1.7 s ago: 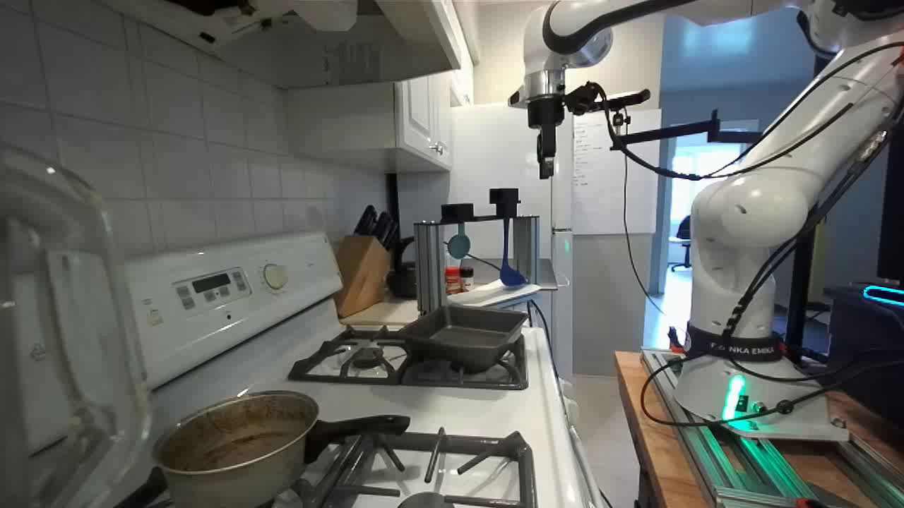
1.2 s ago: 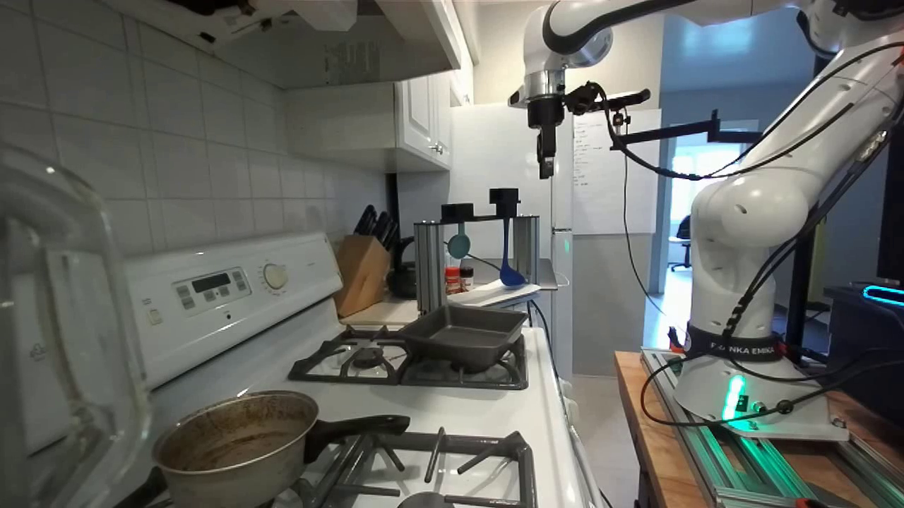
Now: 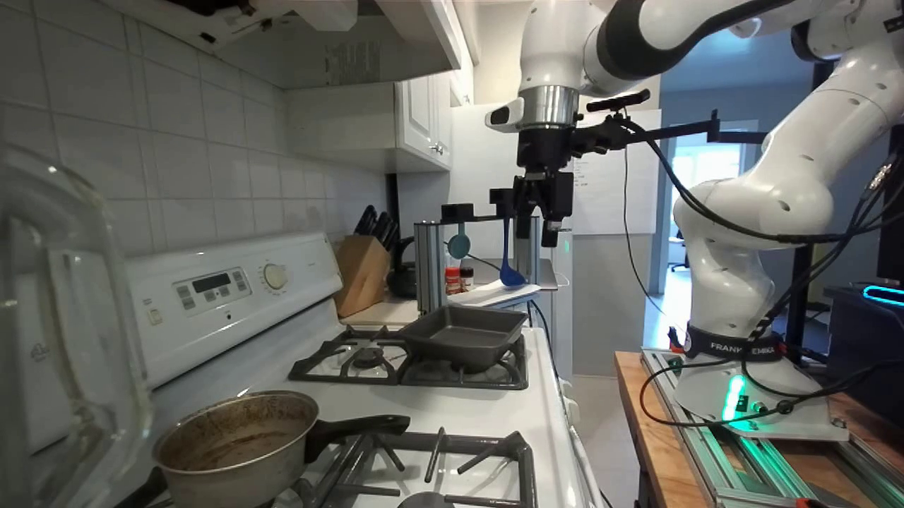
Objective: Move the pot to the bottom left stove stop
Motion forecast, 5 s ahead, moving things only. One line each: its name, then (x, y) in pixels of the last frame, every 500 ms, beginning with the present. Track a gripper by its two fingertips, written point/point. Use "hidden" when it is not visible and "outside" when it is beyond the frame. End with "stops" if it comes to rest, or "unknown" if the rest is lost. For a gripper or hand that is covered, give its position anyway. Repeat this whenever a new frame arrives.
gripper: (522, 238)/(546, 246) (491, 257)/(513, 276) (474, 269)/(490, 287) (460, 282)/(475, 301) (428, 315)/(443, 340) (390, 352)/(400, 385) (357, 389)/(357, 427) (337, 419)/(332, 447) (329, 432)/(325, 445) (333, 431)/(324, 445) (362, 409)/(347, 420)

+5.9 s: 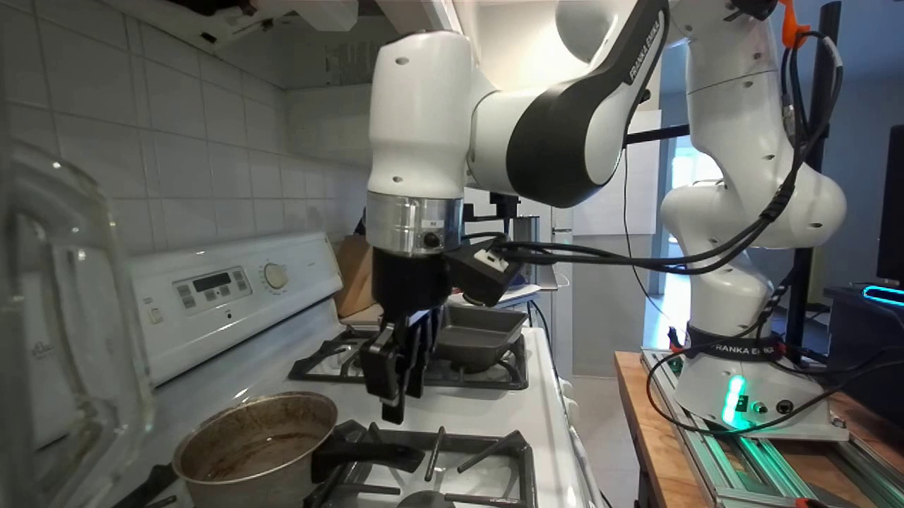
gripper: (409, 395)/(391, 417) (412, 332)/(384, 369) (402, 307)/(376, 339) (404, 341)/(373, 371) (408, 366)/(377, 400) (406, 381)/(376, 420) (395, 408)/(365, 456) (379, 420)/(341, 471) (363, 446)/(340, 475) (354, 455)/(343, 469) (351, 453)/(339, 467)

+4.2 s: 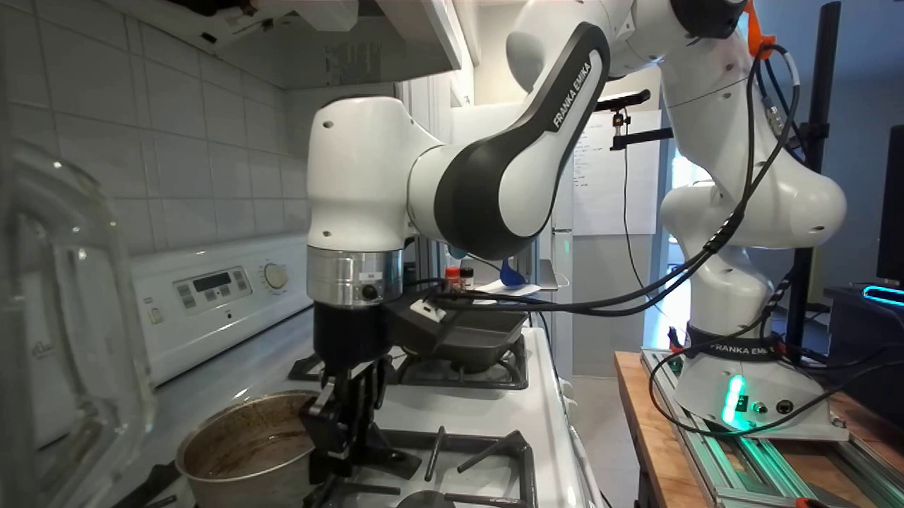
metal saucepan with black handle: (268, 453) (264, 456) (263, 459) (270, 461) (301, 458) (343, 457) (370, 459) (394, 461) (395, 462) (406, 467) (417, 463)
gripper: (356, 453)/(342, 471) (354, 455)/(343, 469) (350, 446)/(337, 460) (359, 437)/(346, 451) (389, 437)/(377, 452) (440, 438)/(432, 452) (486, 467)/(482, 482) (492, 469)/(488, 484) (493, 470)/(489, 485) (509, 482)/(507, 498) (515, 476)/(513, 492)

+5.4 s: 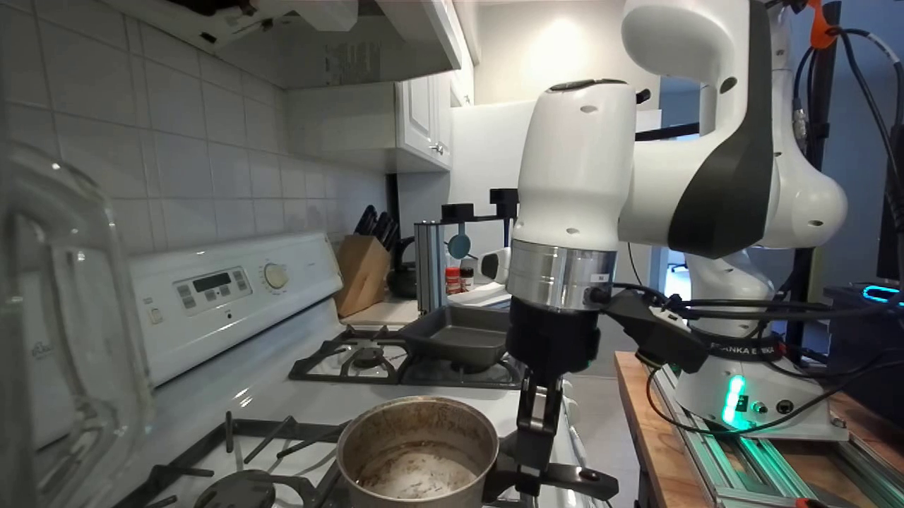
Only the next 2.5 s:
gripper: (526, 473)/(524, 488) (532, 473)/(531, 488) (532, 472)/(530, 488) (533, 446)/(530, 492) (559, 397)/(567, 452) (605, 329)/(653, 356)

